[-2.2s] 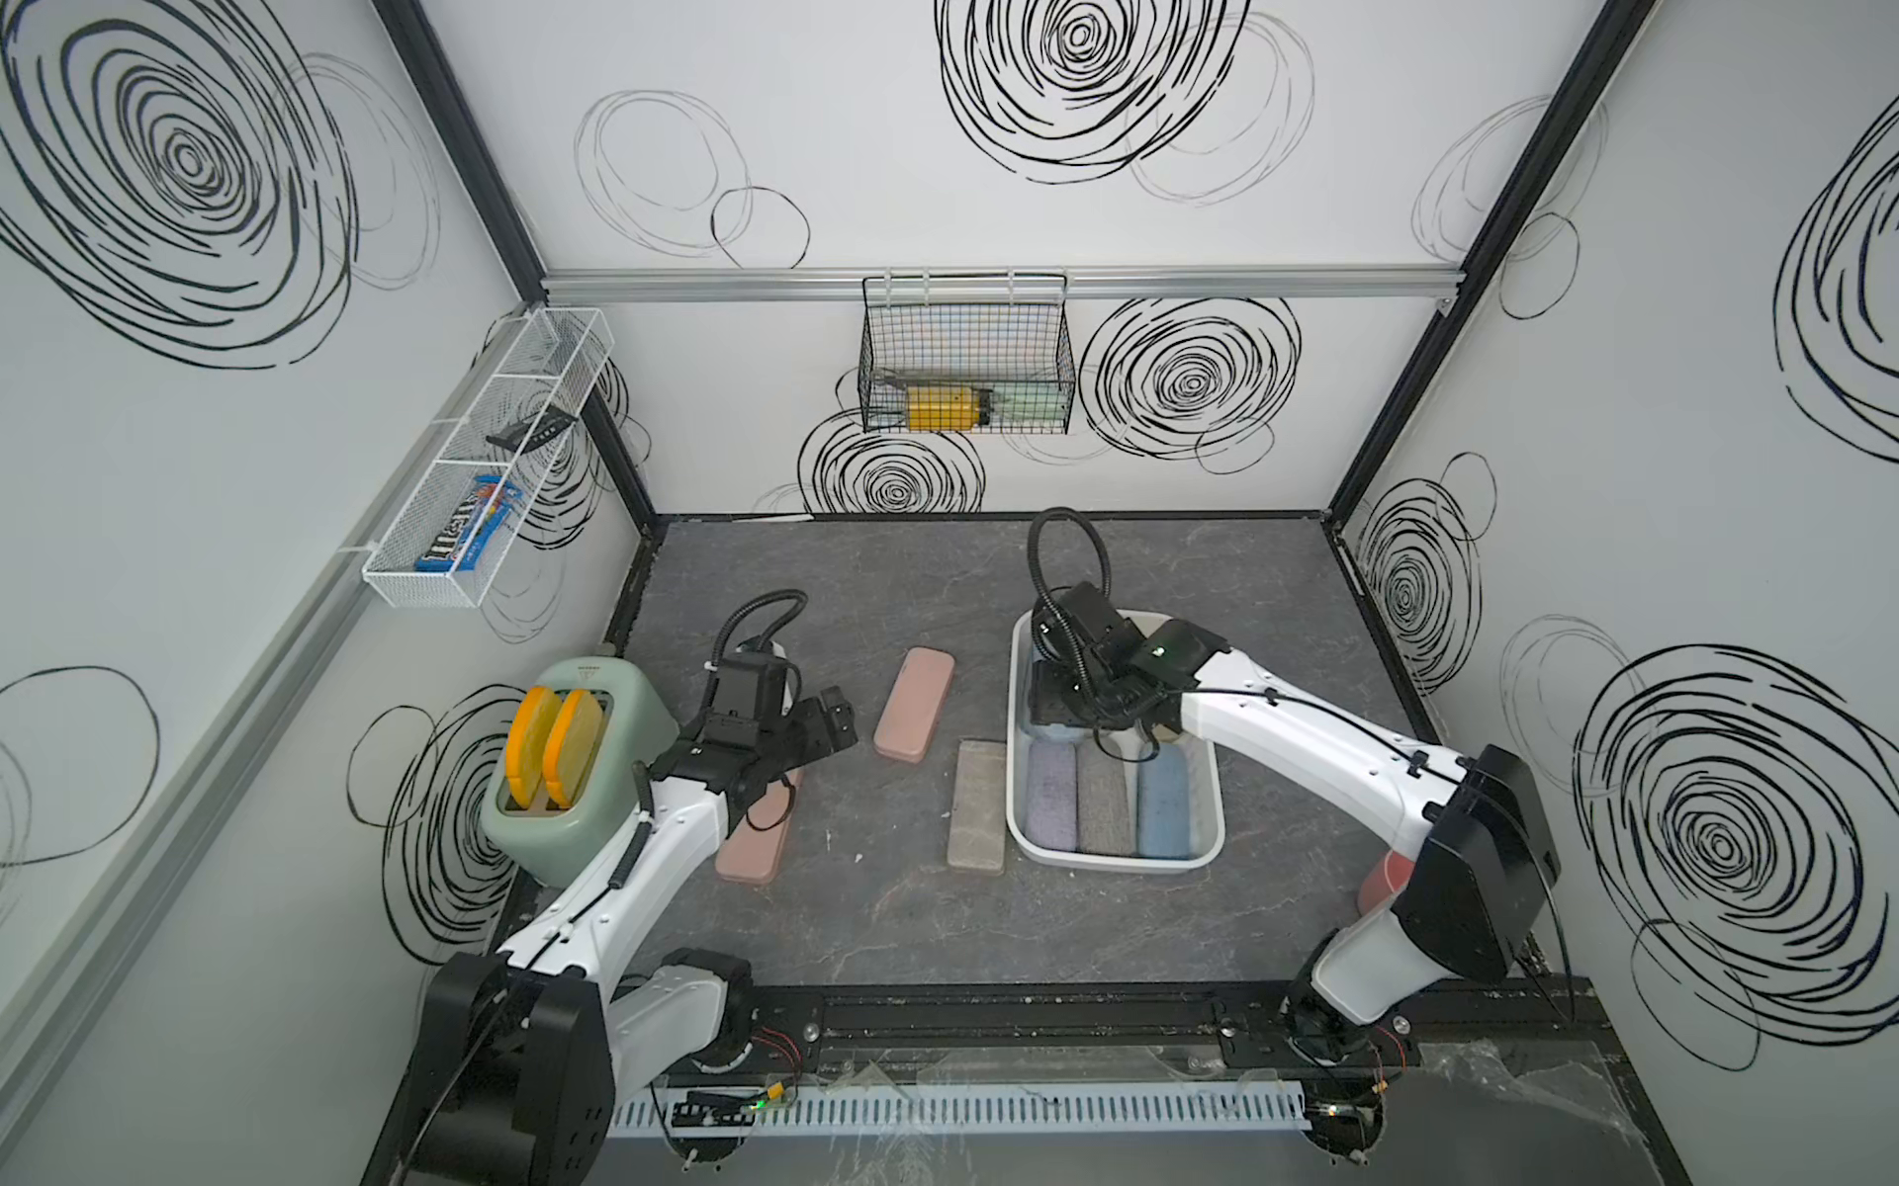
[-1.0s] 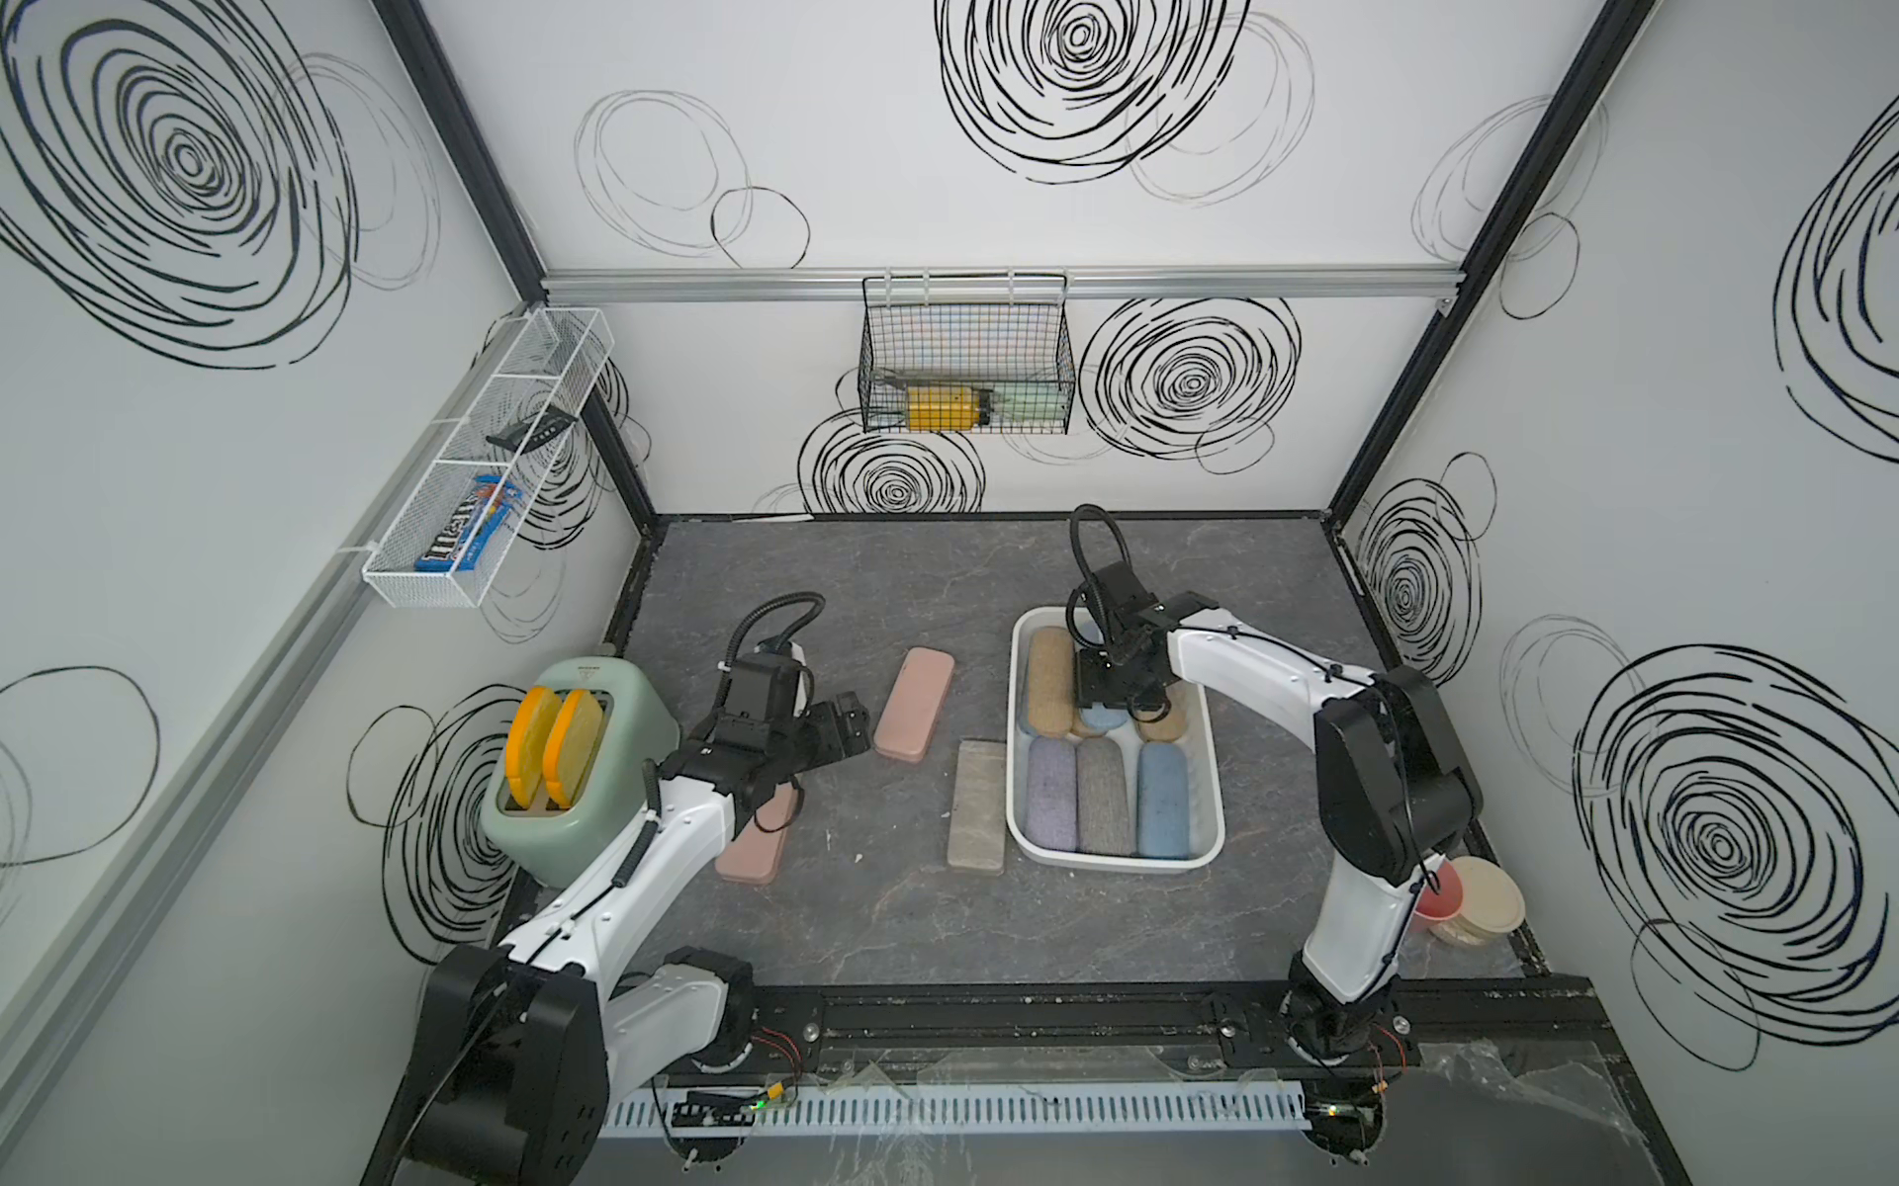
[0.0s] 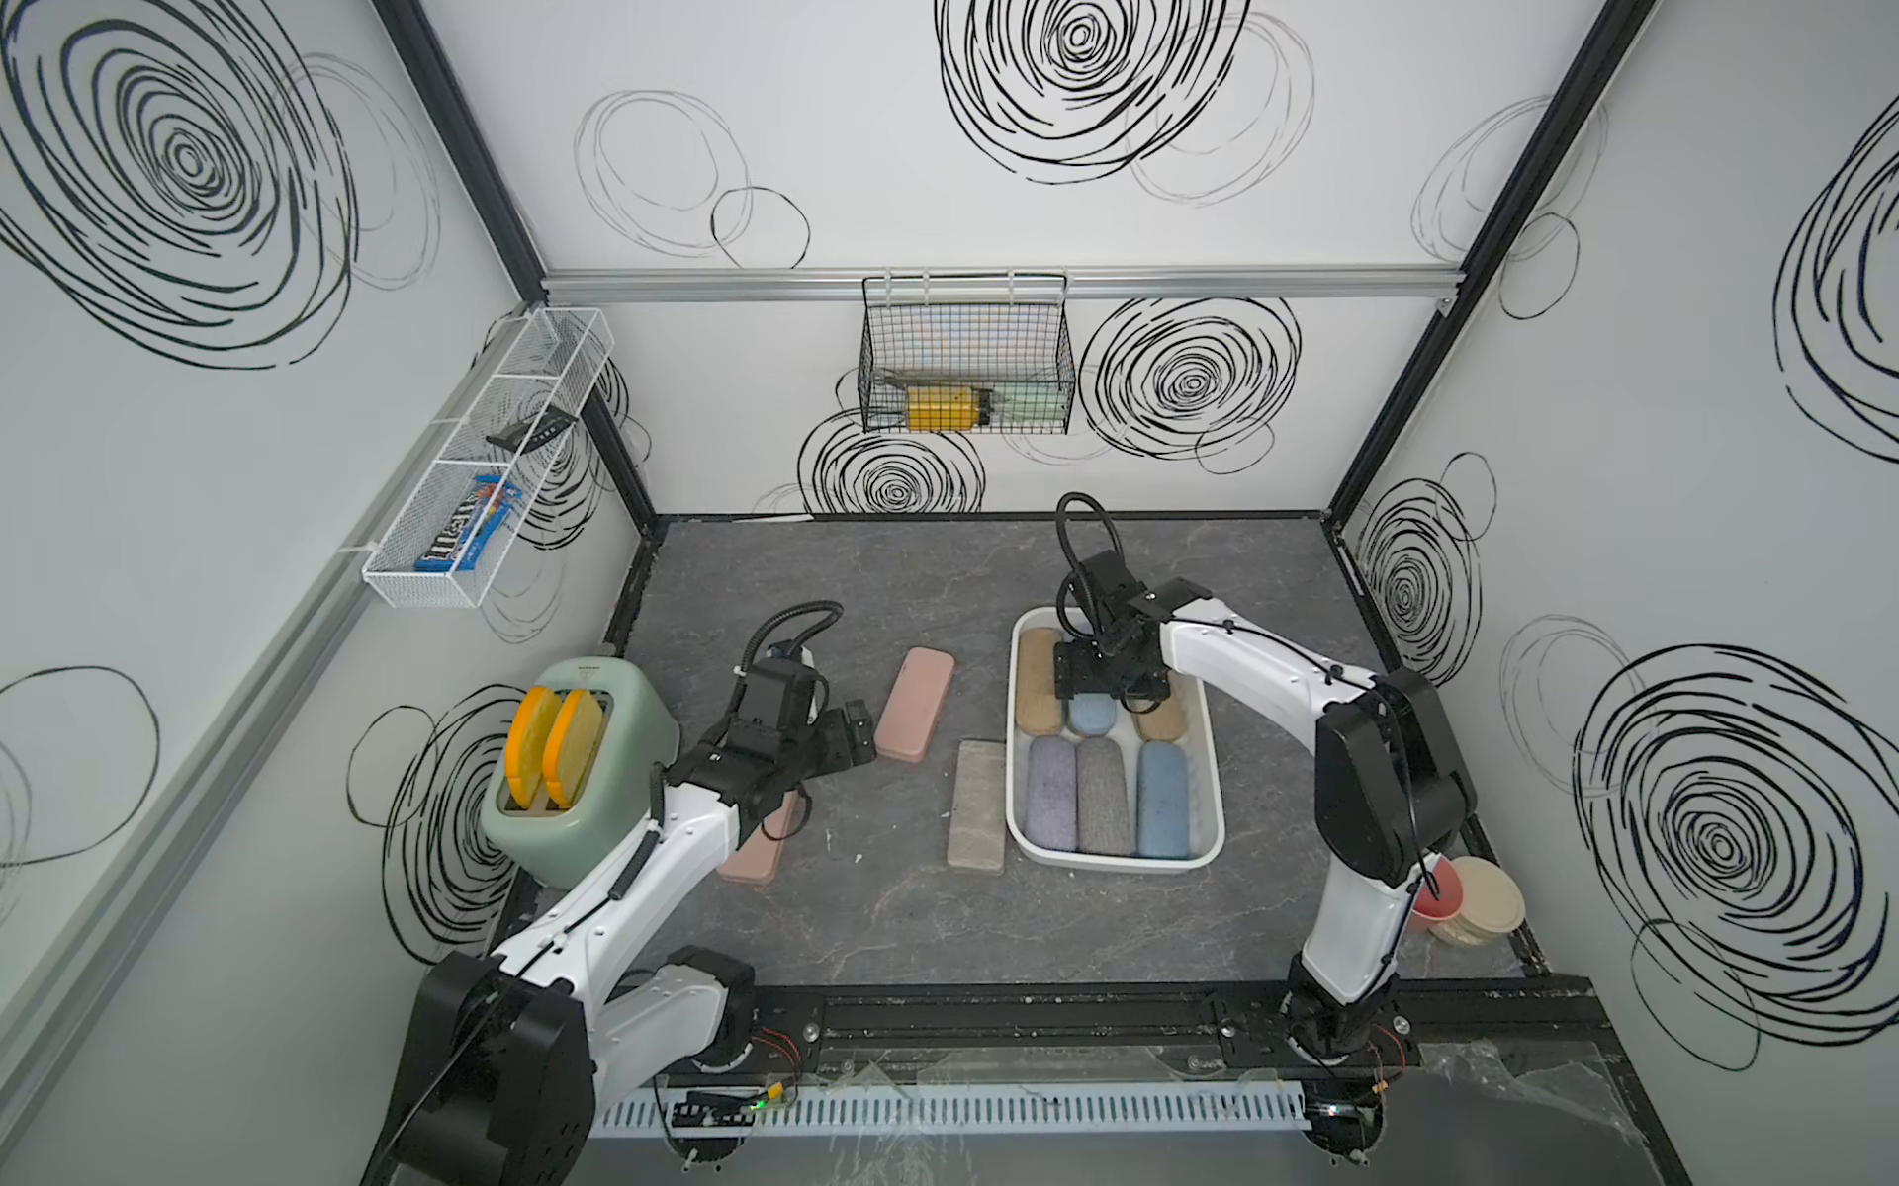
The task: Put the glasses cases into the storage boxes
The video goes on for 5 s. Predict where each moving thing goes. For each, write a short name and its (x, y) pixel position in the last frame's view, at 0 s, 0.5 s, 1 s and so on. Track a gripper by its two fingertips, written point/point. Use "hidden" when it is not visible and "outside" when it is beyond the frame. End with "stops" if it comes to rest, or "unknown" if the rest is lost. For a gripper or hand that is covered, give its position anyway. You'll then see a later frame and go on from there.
pink glasses case: (914, 703) (914, 703) (914, 703) (914, 703) (919, 705) (919, 703) (917, 700) (917, 696) (941, 670) (1143, 670) (1166, 673)
left gripper: (863, 703)/(872, 756) (819, 705)/(838, 754) (796, 710)/(819, 755) (909, 686)/(913, 735) (952, 686)/(952, 734) (949, 687)/(949, 734) (941, 685)/(941, 732) (941, 683)/(941, 731) (967, 661)/(967, 712) (1150, 664)/(1144, 723) (1188, 667)/(1182, 718)
right gripper: (1056, 643)/(1056, 697) (1071, 634)/(1071, 692) (1086, 669)/(1079, 726) (1089, 679)/(1080, 735) (1110, 684)/(1104, 740) (1122, 681)/(1118, 739) (1130, 676)/(1128, 735) (1146, 669)/(1141, 728) (1169, 661)/(1169, 720) (1201, 664)/(1213, 720) (1217, 685)/(1235, 741)

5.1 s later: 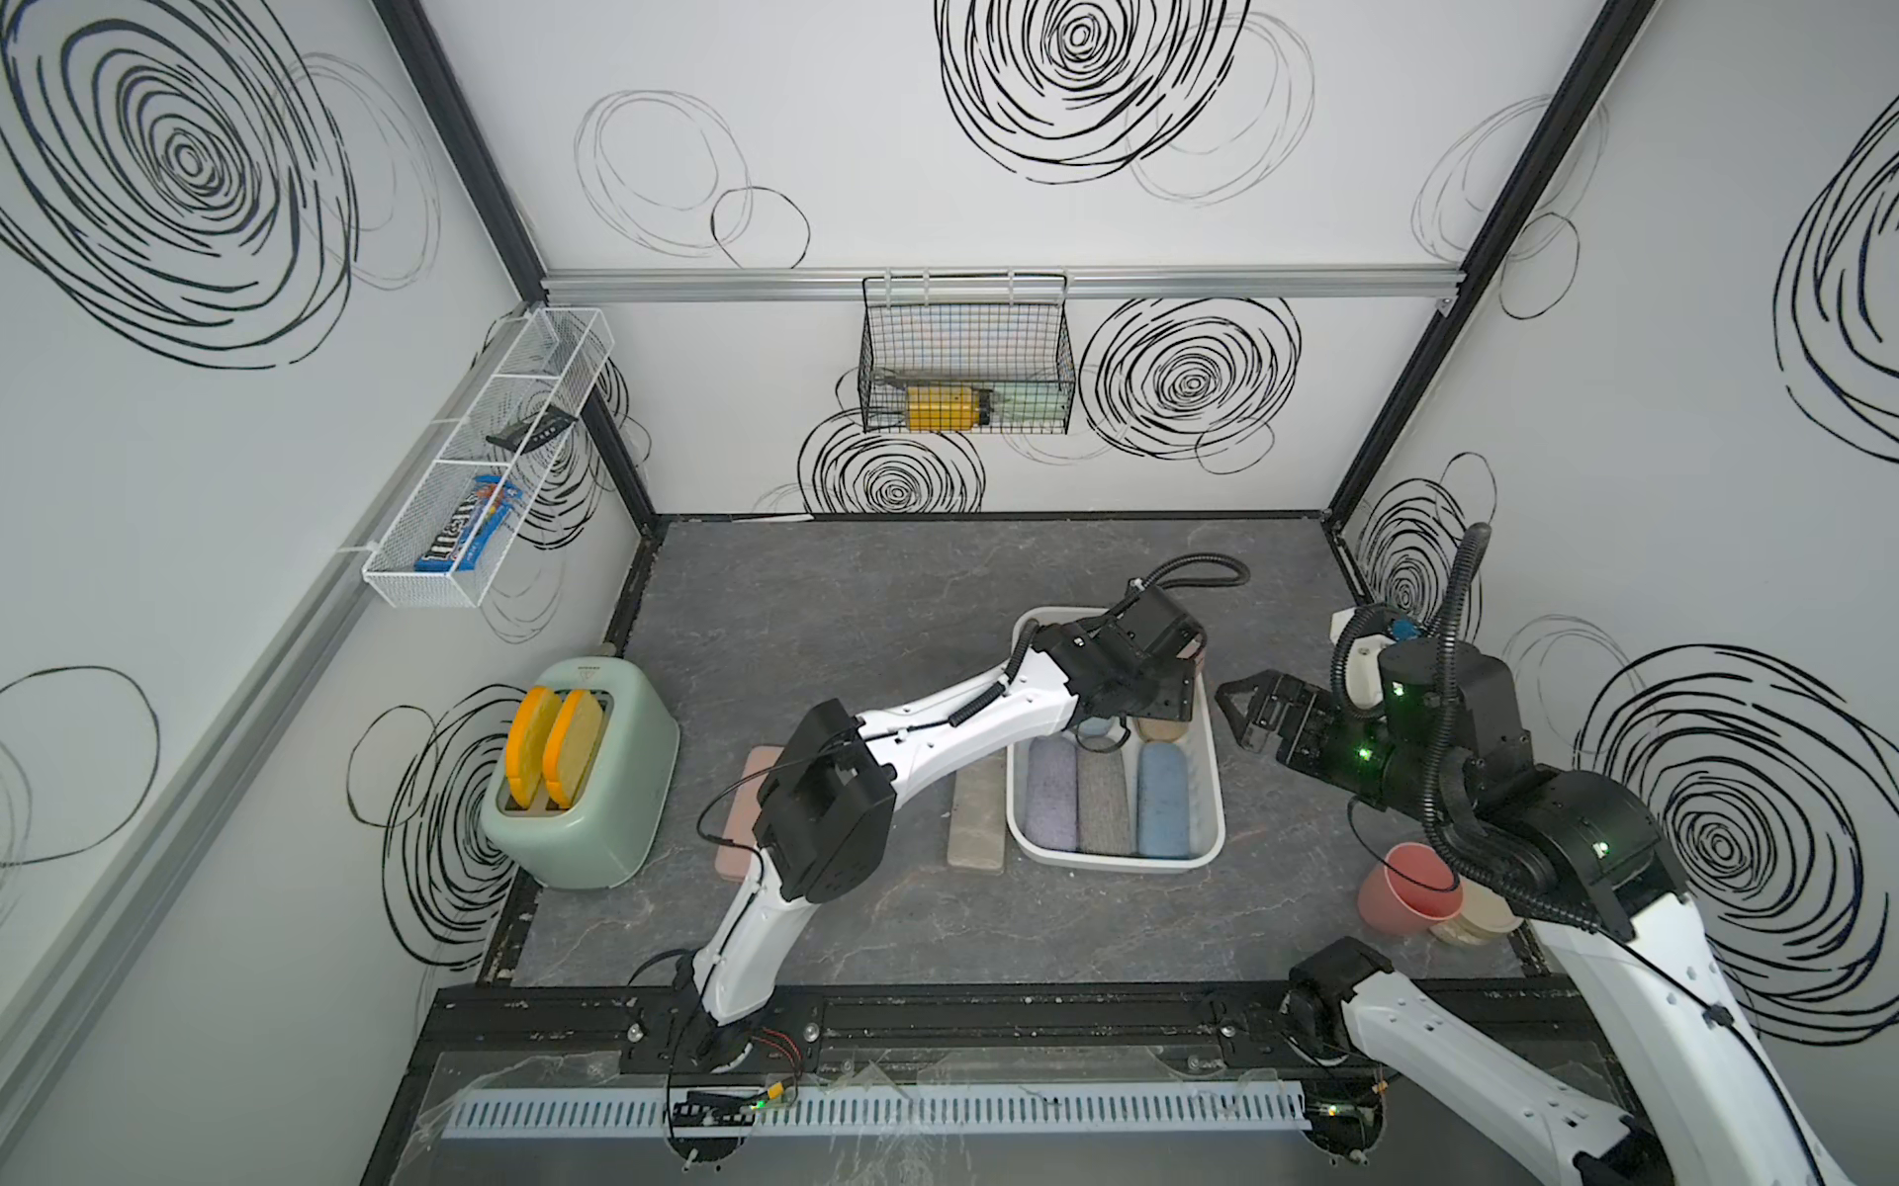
left gripper: (1193, 667)/(1187, 718) (1183, 665)/(1172, 713) (1198, 686)/(1188, 728) (1202, 682)/(1193, 726) (1044, 605)/(1040, 679) (825, 658)/(840, 720) (830, 691)/(842, 749) (831, 700)/(843, 756) stops
right gripper: (1220, 688)/(1237, 744) (1217, 695)/(1237, 752) (1214, 702)/(1235, 758) (1214, 706)/(1234, 765) (1165, 719)/(1182, 773) (938, 821)/(941, 884) (910, 852)/(913, 907) (904, 851)/(907, 902) (902, 826)/(903, 875) stops

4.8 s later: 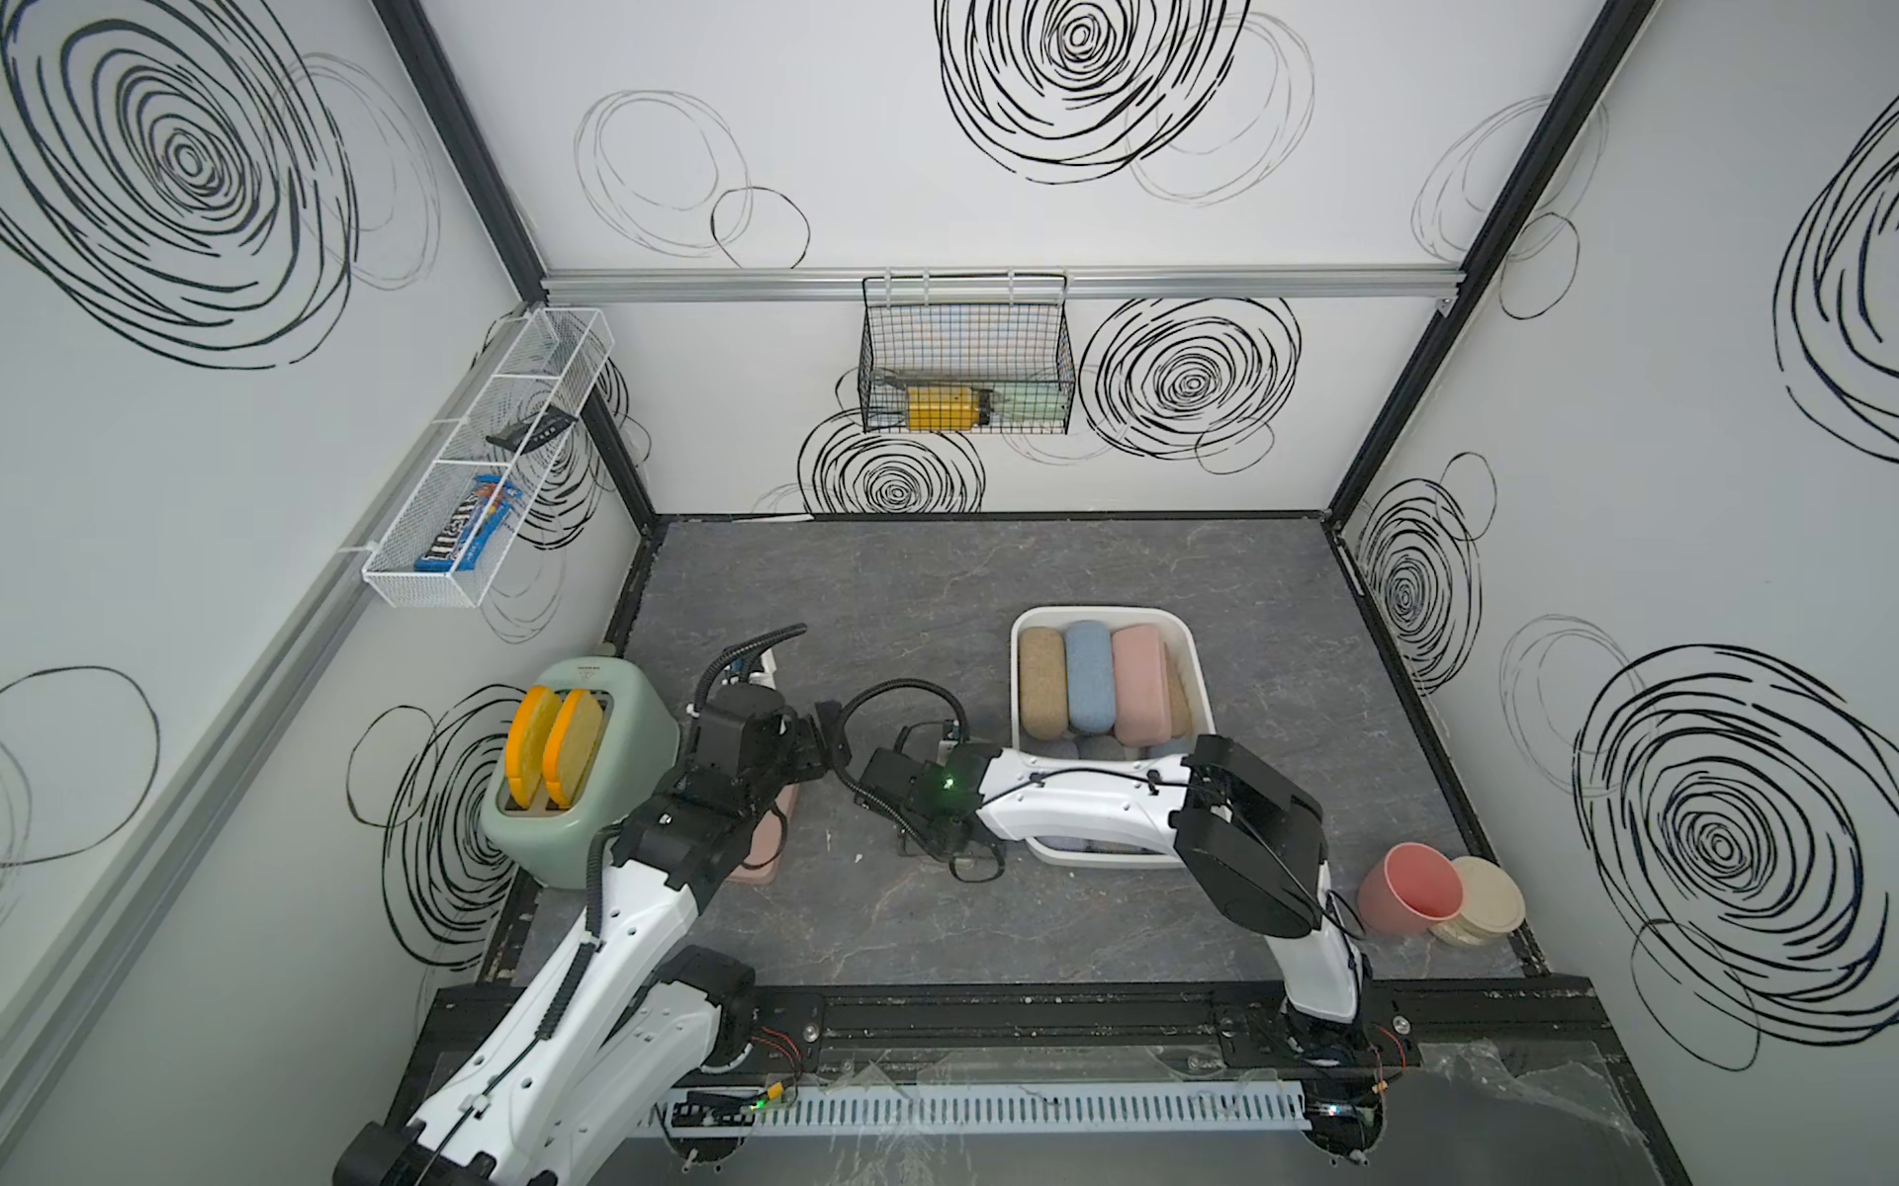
grey rectangular glasses case: hidden hidden hidden (1122, 792) (1162, 784) stops
left gripper: (834, 706)/(846, 765) (825, 706)/(837, 765) (814, 700)/(832, 760) (820, 702)/(836, 759) (822, 703)/(837, 762) (822, 703)/(837, 762) (826, 704)/(840, 763) (835, 708)/(847, 767) (839, 709)/(851, 768) (811, 707)/(828, 759) (784, 710)/(804, 755)
right gripper: (902, 809)/(902, 857) (893, 821)/(896, 869) (909, 777)/(917, 835) (1051, 766)/(1055, 828) (1139, 778)/(1139, 840) (1145, 781)/(1147, 840) (1139, 783)/(1142, 839) (1132, 771)/(1132, 829) (1109, 751)/(1106, 814) (1082, 750)/(1084, 814) (1071, 754)/(1078, 818)

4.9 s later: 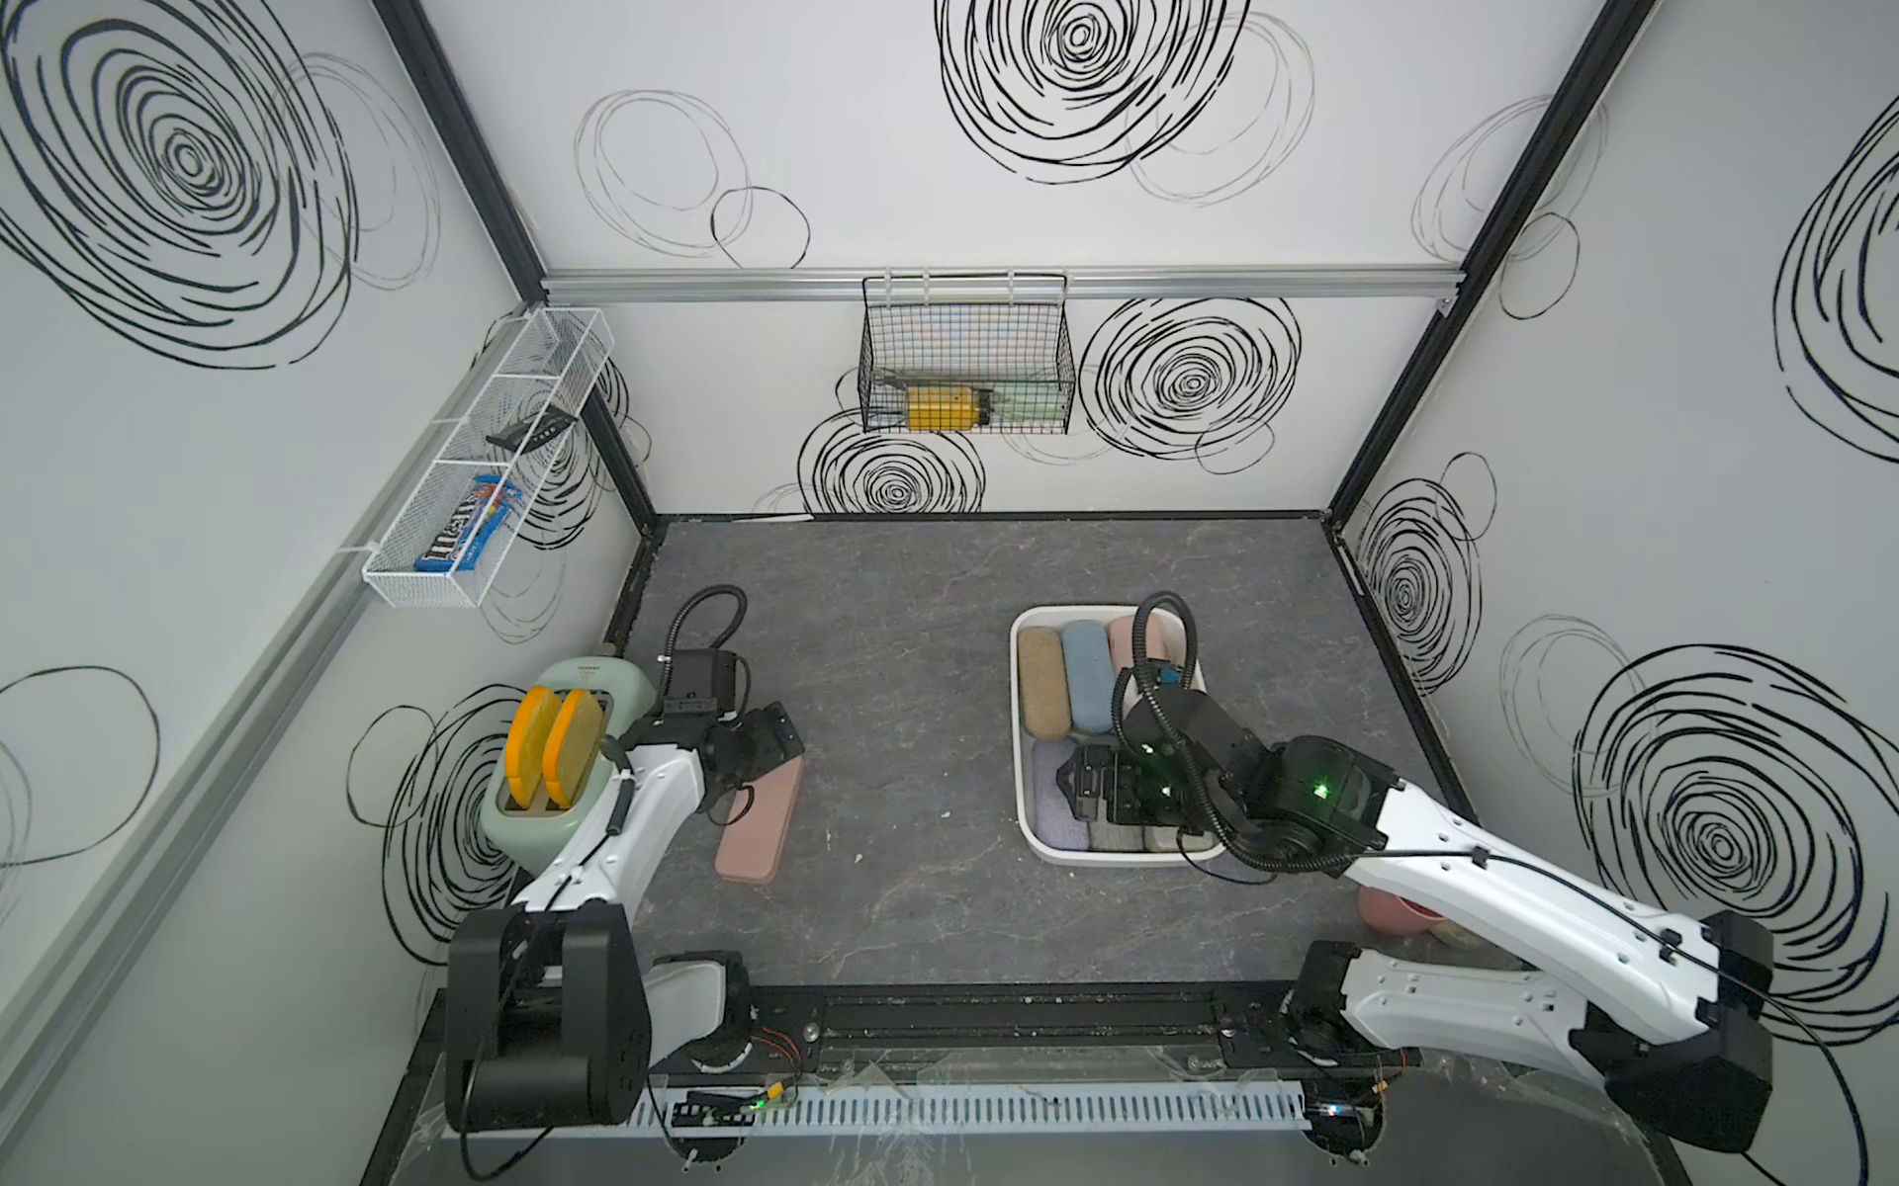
pink glasses case: (760, 815) (760, 815) (798, 830) (828, 845) (858, 860) (851, 853) (845, 845) (834, 839) (831, 839) (855, 834) (878, 828)
left gripper: (780, 706)/(801, 750) (795, 720)/(810, 768) (855, 735)/(860, 786) (883, 766)/(886, 823) (911, 798)/(911, 860) (938, 809)/(936, 866) (954, 788)/(951, 838) (895, 784)/(895, 831) (875, 798)/(881, 845) (896, 809)/(898, 855) (917, 820)/(915, 864)
right gripper: (1065, 756)/(1071, 818) (1089, 750)/(1095, 815) (1113, 744)/(1119, 809) (1101, 758)/(1102, 823) (1089, 771)/(1086, 836) (1091, 768)/(1090, 834) (1098, 765)/(1098, 830) stops

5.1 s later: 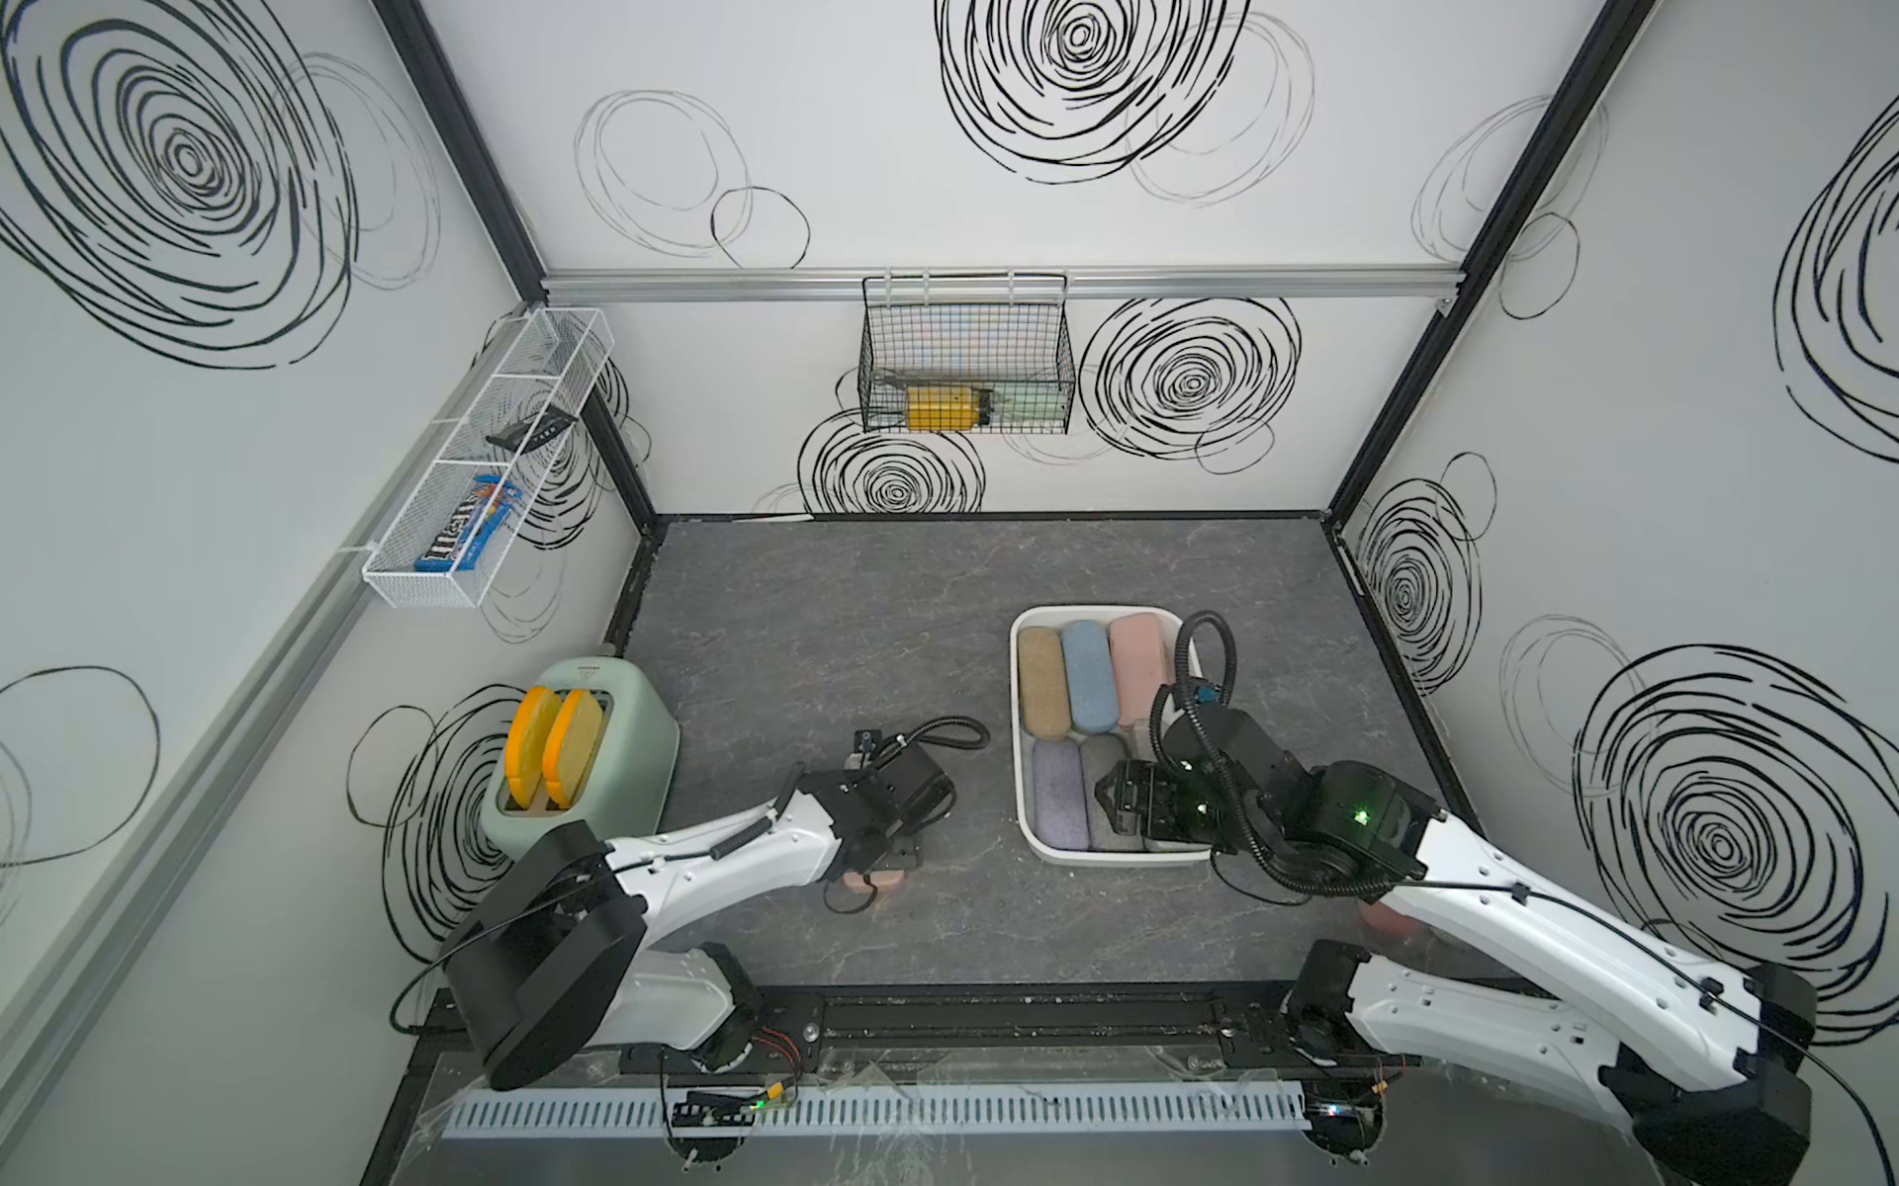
pink glasses case: (881, 827) (1018, 760) (1076, 807) (1088, 790) stops
left gripper: (920, 821)/(917, 866) (1056, 766)/(1048, 824) (1119, 804)/(1110, 858) (1130, 779)/(1122, 828) (1133, 773)/(1126, 821) (1138, 779)/(1130, 826) (1153, 770)/(1146, 823) (995, 678)/(1003, 738) (831, 687)/(843, 742) (797, 717)/(806, 769) (800, 688)/(810, 744)
right gripper: (1107, 768)/(1110, 833) (1160, 732)/(1168, 791) (1183, 739)/(1189, 801) (1177, 748)/(1190, 808) (1170, 750)/(1185, 809) (1171, 753)/(1189, 814) (1168, 757)/(1186, 817) (1164, 738)/(1177, 797) (1227, 727)/(1227, 779) (1259, 715)/(1253, 765) (1238, 689)/(1232, 743)

